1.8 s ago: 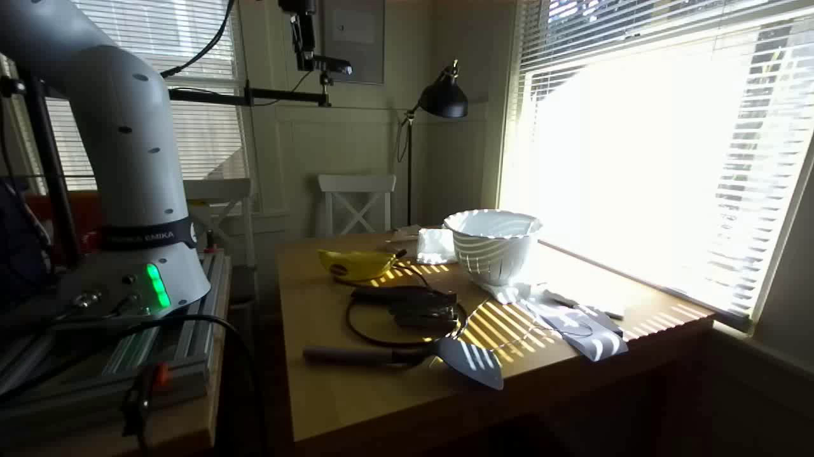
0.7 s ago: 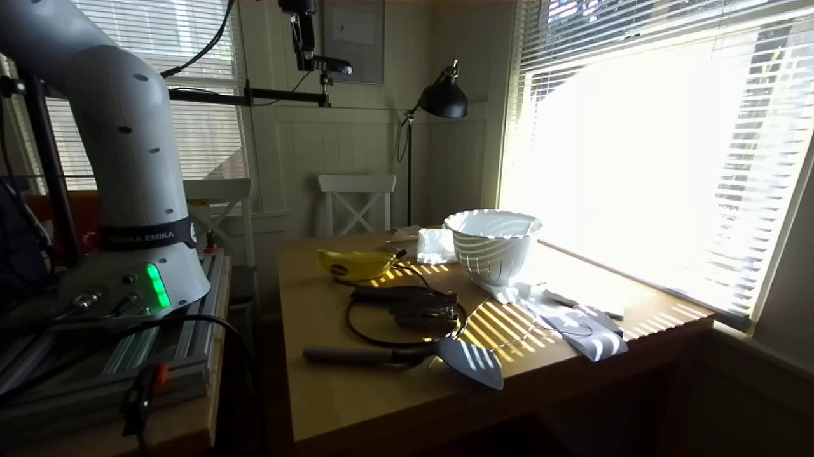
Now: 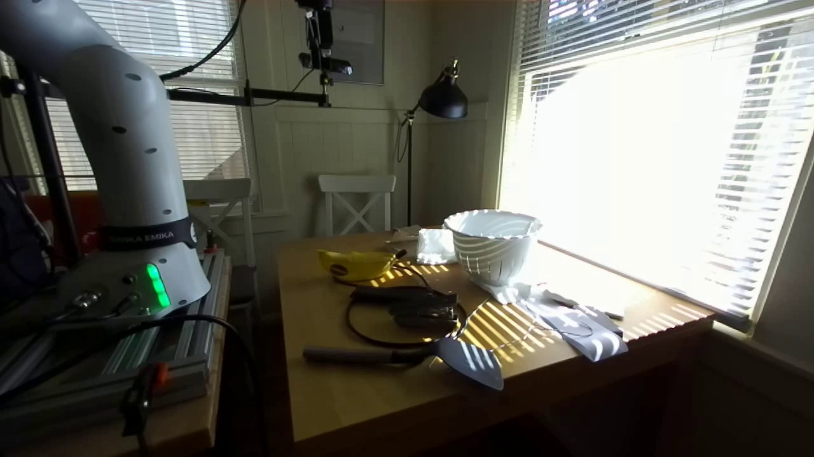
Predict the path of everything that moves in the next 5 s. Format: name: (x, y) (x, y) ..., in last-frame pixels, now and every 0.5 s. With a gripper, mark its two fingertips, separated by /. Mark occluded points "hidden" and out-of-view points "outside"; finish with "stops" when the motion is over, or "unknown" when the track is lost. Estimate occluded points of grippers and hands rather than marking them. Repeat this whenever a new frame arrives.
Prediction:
gripper: (327, 69)/(319, 68) (372, 77)/(357, 77) (401, 85)/(385, 84) (402, 83)/(385, 83) (426, 86)/(398, 89) (479, 109)/(439, 107) (492, 142)/(455, 138) (490, 151)/(456, 149) (491, 172)/(457, 166) (497, 217)/(466, 210) (490, 226)/(461, 219)

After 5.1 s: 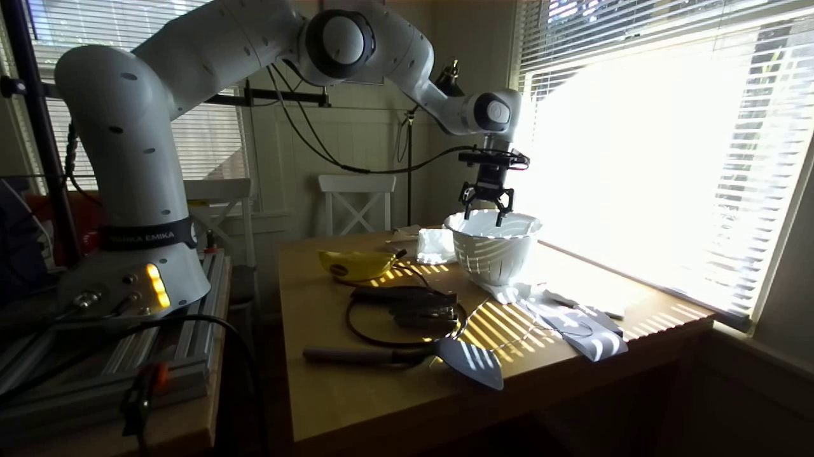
white paper towel: hidden hidden hidden hidden hidden (494, 242) (482, 227) (465, 198) (461, 200) (457, 202) (453, 205)
gripper: (496, 226)/(467, 220) (508, 245)/(481, 240) (501, 259)/(473, 253) (487, 267)/(467, 261) (485, 257)/(481, 256) (488, 237)/(488, 237) (478, 218)/(478, 218) (456, 181)/(456, 181) (430, 173)/(430, 173) (445, 188)/(444, 189) (454, 191)/(454, 192)

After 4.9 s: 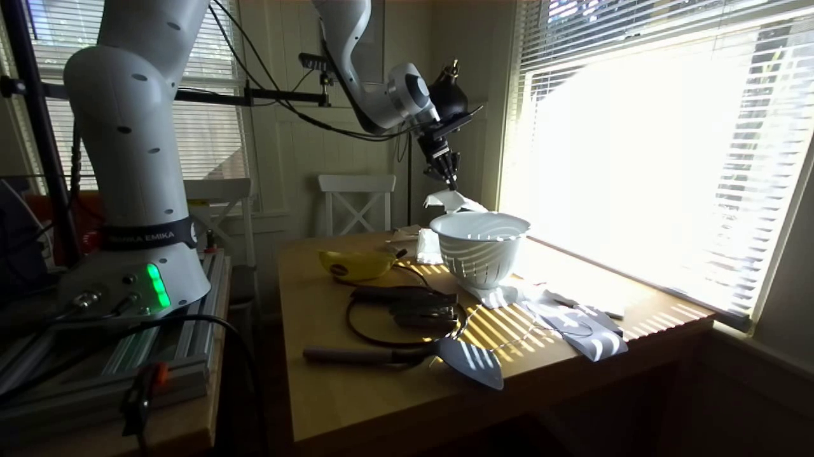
white paper towel: (454, 203) (451, 211) (437, 219) (425, 226) (423, 232) stops
gripper: (454, 189)/(454, 189) (454, 196)/(454, 196) (436, 209)/(436, 209) (431, 214)/(431, 214) (435, 226)/(434, 226) (437, 232)/(424, 234) (447, 197)/(422, 205) (455, 174)/(428, 186) (463, 197)/(434, 206) (463, 201)/(437, 203) (477, 222)/(455, 214)

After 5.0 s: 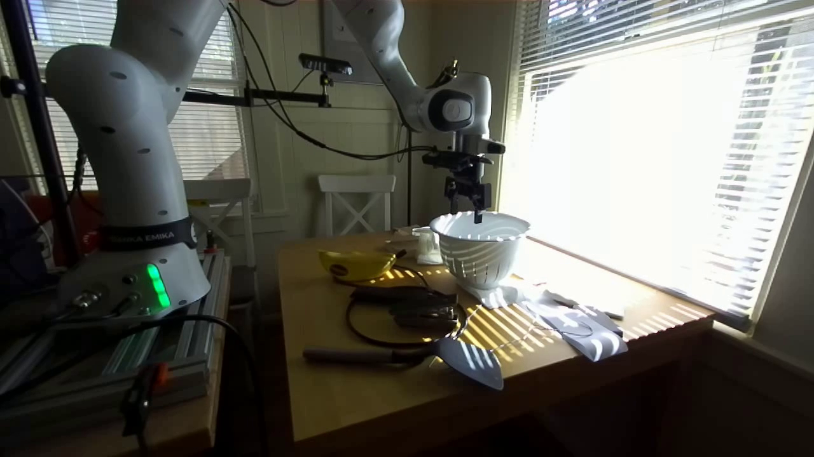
metal spoon: hidden hidden hidden hidden hidden hidden (478, 220) (470, 185) (442, 176) (421, 198) (425, 222)
gripper: (477, 222)/(455, 214) (483, 251)/(469, 236) (484, 261)/(474, 248) (472, 261)/(467, 254) (463, 262)/(461, 258) (470, 257)/(469, 256) (491, 220)/(491, 220) (484, 180)/(483, 180) (448, 170)/(447, 170) (422, 194)/(421, 194) (432, 226)/(430, 226)

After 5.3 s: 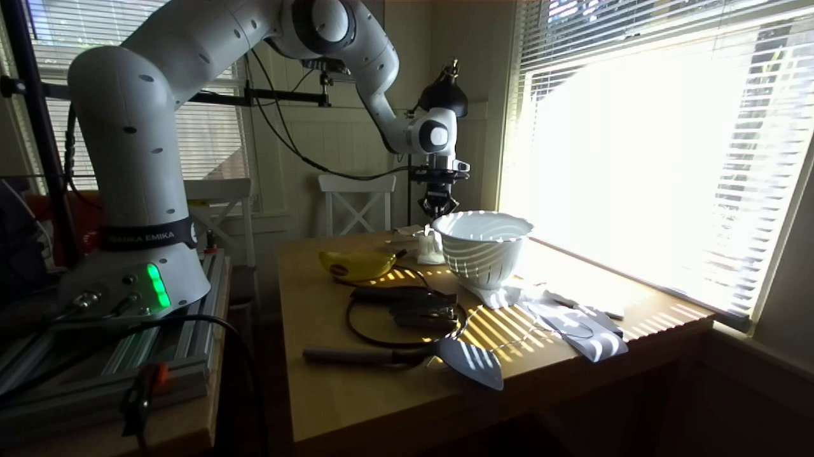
metal spoon: (432, 228) (431, 236) (429, 243) stops
gripper: (438, 229)/(437, 229) (441, 229)/(431, 228) (469, 189)/(447, 189) (490, 191)/(467, 187) (492, 224)/(477, 210) (479, 248)/(470, 232) (488, 266)/(479, 251) (484, 264)/(475, 252) (484, 275)/(476, 262) (483, 274)/(479, 267) (486, 266)/(485, 266)

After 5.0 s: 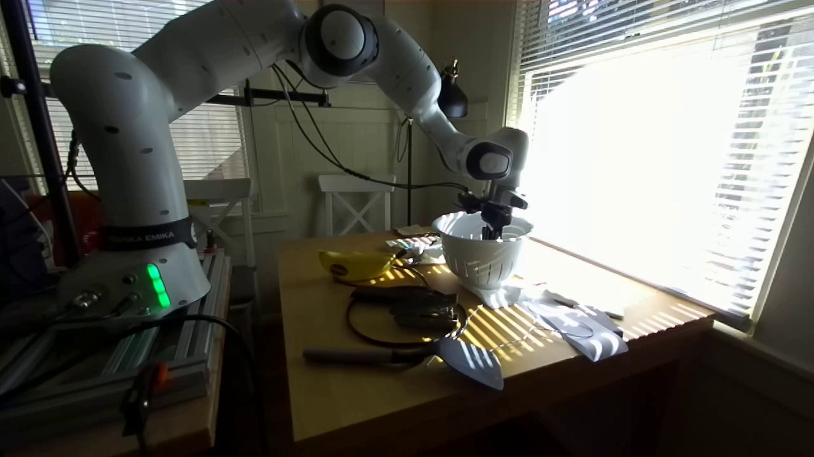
gripper: (486, 266)/(485, 266) (494, 236)/(494, 236) (481, 223)/(481, 222) (472, 240)/(467, 234) (473, 266)/(470, 256) (470, 272)/(471, 266) (471, 272)/(471, 271) (488, 237)/(488, 237) (481, 207)/(481, 207) (488, 224)/(483, 217) (497, 238)/(490, 225)

